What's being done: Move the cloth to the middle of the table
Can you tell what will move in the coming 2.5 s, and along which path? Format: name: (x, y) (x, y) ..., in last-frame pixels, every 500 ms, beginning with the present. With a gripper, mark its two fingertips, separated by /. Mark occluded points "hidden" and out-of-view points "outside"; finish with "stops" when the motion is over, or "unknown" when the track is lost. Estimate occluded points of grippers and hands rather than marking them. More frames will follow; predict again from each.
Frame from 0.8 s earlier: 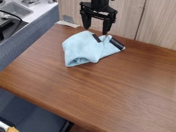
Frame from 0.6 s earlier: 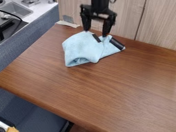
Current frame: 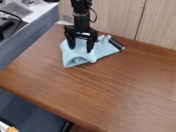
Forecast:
light blue cloth with black tape: (88, 49) (89, 53) (102, 59) (115, 65) (127, 71) (127, 71)
black robot gripper: (72, 49)/(89, 53) (73, 56)/(88, 62) (84, 61)/(99, 69) (96, 66)/(110, 76) (108, 71)/(121, 82) (106, 67)/(121, 79)

